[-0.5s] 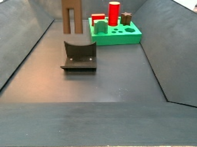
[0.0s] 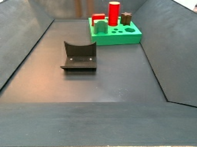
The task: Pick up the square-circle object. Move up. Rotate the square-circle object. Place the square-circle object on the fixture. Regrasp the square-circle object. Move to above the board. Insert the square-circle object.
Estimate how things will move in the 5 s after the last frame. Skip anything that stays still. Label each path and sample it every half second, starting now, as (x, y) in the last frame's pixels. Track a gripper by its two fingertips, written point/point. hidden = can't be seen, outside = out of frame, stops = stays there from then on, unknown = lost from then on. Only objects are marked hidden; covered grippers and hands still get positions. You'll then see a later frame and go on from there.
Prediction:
brown two-pronged square-circle piece: (84, 6) hidden hidden hidden hidden hidden hidden hidden hidden (120, 2) (123, 4)

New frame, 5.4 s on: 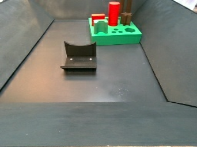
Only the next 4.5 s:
gripper: outside outside outside outside outside outside outside outside (122, 2)/(123, 4) (122, 4)/(124, 6)

